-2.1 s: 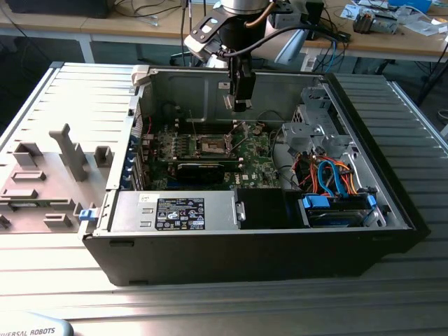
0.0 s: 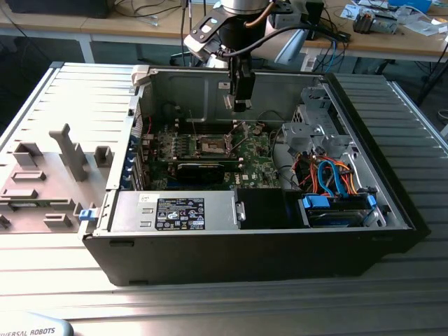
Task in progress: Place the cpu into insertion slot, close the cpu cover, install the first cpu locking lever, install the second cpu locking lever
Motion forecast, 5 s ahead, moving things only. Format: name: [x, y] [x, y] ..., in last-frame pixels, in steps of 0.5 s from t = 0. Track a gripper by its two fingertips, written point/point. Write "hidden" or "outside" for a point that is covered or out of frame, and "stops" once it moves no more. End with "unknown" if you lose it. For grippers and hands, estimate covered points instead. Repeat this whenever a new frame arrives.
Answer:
square CPU chip: [238, 102] [238, 102] [237, 102] [236, 106] [235, 110] [235, 112] [234, 115] [234, 117] stops
gripper: [238, 111]/[235, 97] [238, 111]/[235, 97] [238, 111]/[234, 98] [236, 115]/[233, 102] [236, 117]/[233, 104] [236, 120]/[233, 106] [235, 123]/[232, 110] [235, 126]/[232, 112] stops

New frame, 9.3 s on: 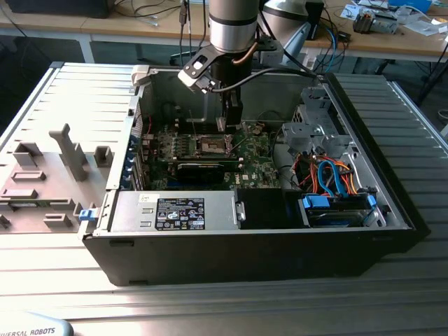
gripper: [230, 132]/[227, 119] [230, 133]/[227, 120] [229, 135]/[227, 122] [229, 137]/[227, 124] [228, 136]/[226, 123] [227, 136]/[225, 123] [227, 136]/[225, 123] [227, 137]/[225, 124] stops

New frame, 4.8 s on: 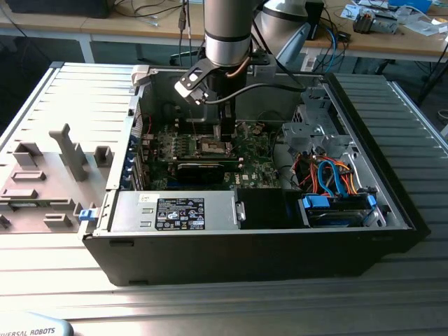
square CPU chip: [225, 132] [224, 132] [222, 136] [222, 139] [221, 141] [219, 141] [217, 141] [215, 141] stops
gripper: [226, 140]/[224, 127] [225, 140]/[224, 127] [225, 140]/[223, 127] [222, 149]/[221, 136] [222, 149]/[221, 136] [221, 149]/[220, 136] [217, 149]/[216, 136] [215, 149]/[214, 136] stops

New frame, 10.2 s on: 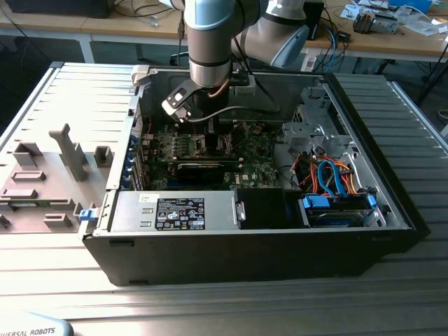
gripper: [212, 152]/[211, 139] [212, 152]/[212, 140] [212, 153]/[212, 140] [212, 153]/[212, 139] [212, 153]/[212, 139] [212, 153]/[212, 138] [212, 152]/[212, 137] [212, 150]/[212, 135] [212, 151]/[212, 145] [212, 152]/[212, 151] [211, 147]/[211, 147]

